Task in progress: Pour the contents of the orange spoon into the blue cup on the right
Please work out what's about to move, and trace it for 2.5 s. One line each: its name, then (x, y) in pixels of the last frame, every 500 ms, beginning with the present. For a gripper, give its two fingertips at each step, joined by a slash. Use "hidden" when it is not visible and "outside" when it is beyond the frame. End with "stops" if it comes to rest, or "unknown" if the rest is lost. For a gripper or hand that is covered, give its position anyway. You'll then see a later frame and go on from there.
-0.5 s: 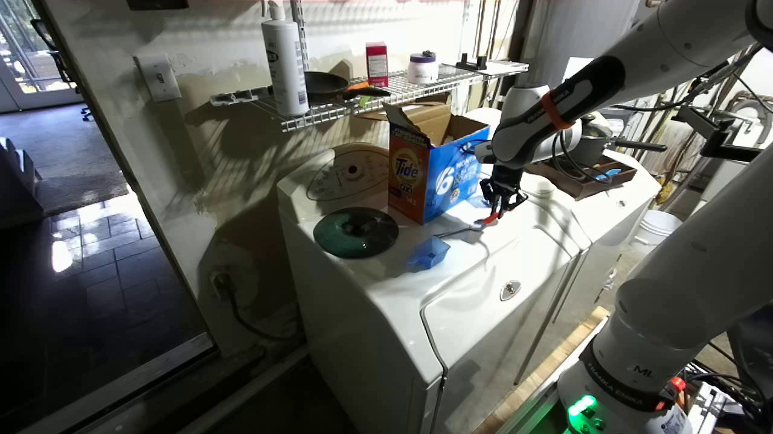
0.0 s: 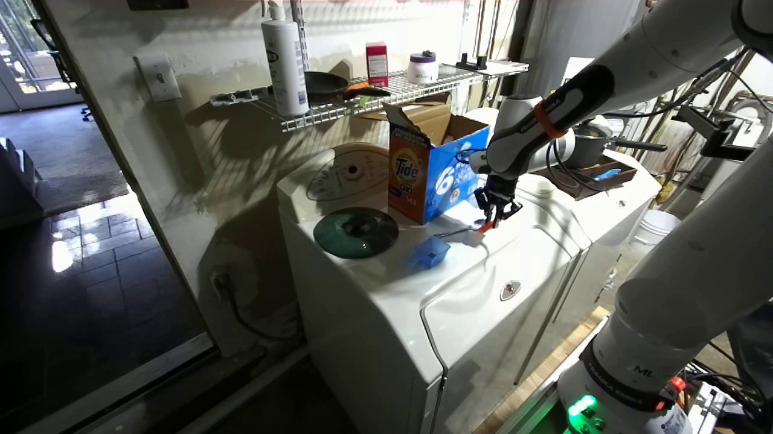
gripper: (488, 223)/(494, 226) (484, 229)/(490, 232) (484, 233)/(489, 236) (480, 232)/(494, 238) (477, 222)/(503, 235) (482, 206)/(509, 220)

